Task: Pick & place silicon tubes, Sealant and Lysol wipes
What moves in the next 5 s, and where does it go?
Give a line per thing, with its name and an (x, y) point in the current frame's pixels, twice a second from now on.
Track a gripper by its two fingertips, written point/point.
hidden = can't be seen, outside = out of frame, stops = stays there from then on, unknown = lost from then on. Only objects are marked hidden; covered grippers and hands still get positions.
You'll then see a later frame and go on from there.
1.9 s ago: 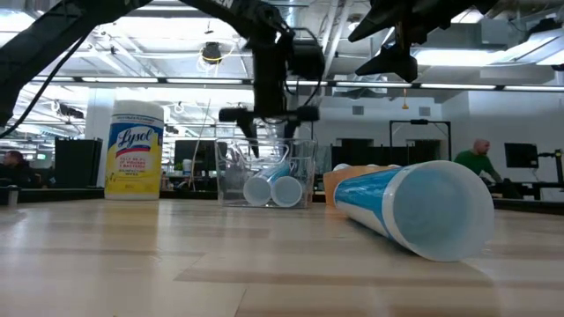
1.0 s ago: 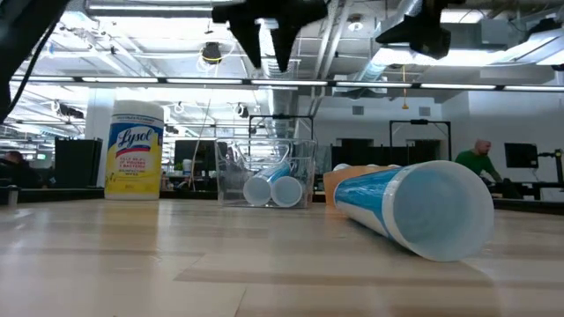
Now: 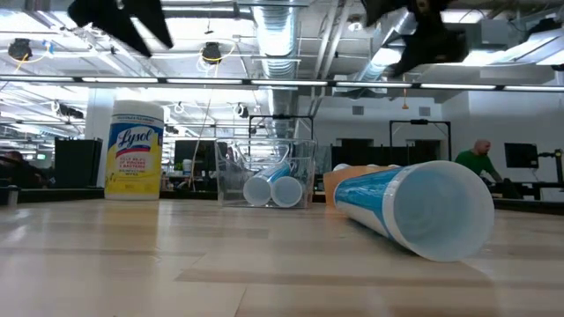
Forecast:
blue and white sealant tube: (412, 210) (412, 210) (412, 210) (412, 209) (406, 194) (386, 137) hidden hidden hidden hidden hidden
robot's left gripper: (153, 56)/(172, 48) (141, 73)/(157, 66) (139, 74)/(154, 68) (139, 74)/(153, 68) (138, 76)/(152, 69) (145, 73)/(160, 63) (213, 15)/outside outside outside outside outside
robot's right gripper: (369, 31)/(391, 77) (360, 92)/(408, 117) (352, 131)/(411, 151) (343, 196)/(410, 208) (363, 229)/(409, 233) (330, 128)/(368, 145) outside/(297, 8) outside outside outside outside/(313, 2)

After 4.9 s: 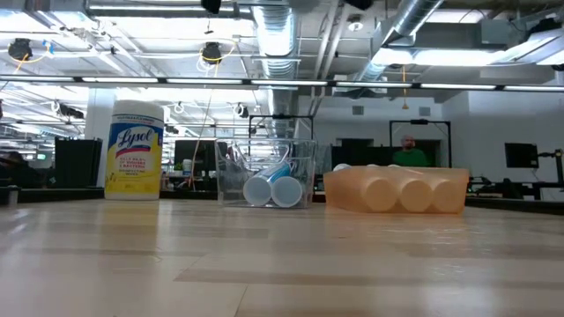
blue and white sealant tube: hidden (264, 38) (258, 97) (256, 139) (252, 152) (249, 167) (249, 168) (256, 169) (256, 169) (255, 170) (249, 178)
blue and white sealant tube: (285, 190) (285, 190) (285, 190) (285, 190) (293, 190) (294, 188) (294, 188) (298, 191) stops
robot's left gripper: outside (258, 31)/(272, 14) (257, 90)/(273, 82) (260, 129)/(276, 127) (253, 146)/(271, 145) (250, 166)/(268, 165) (247, 169)/(272, 168) (256, 157)/(282, 152) (266, 126)/(290, 121) (271, 135)/(293, 129) (271, 148)/(295, 143)
robot's right gripper: outside outside/(373, 22) outside/(390, 28) outside/(394, 22) outside/(396, 21) outside/(394, 21) outside/(393, 20) stops

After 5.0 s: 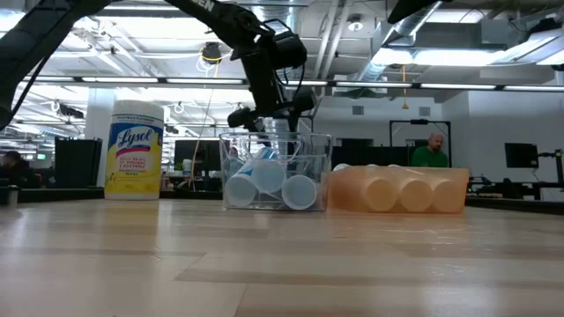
robot's left gripper: (271, 148)/(295, 143) (262, 110)/(284, 104) (231, 40)/(252, 30) (196, 17)/(214, 6) (181, 53)/(198, 40) (185, 64)/(200, 52) (182, 51)/(183, 25) (169, 67)/(168, 44) (146, 72)/(141, 49) (144, 79)/(140, 57) (145, 81)/(143, 60)
robot's right gripper: outside/(391, 24) outside/(390, 25) outside/(422, 15) outside (482, 33)/(480, 64) (514, 15)/(489, 58) outside/(504, 18) outside/(506, 14) outside/(503, 0) outside/(492, 17) outside/(476, 41)

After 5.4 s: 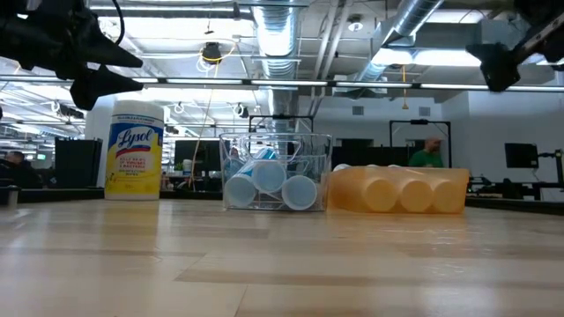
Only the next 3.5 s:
robot's left gripper: (144, 85)/(142, 64) (149, 106)/(148, 88) (148, 109)/(150, 92) stops
robot's right gripper: outside/(466, 49) (503, 37)/(453, 82) (489, 39)/(443, 81) stops

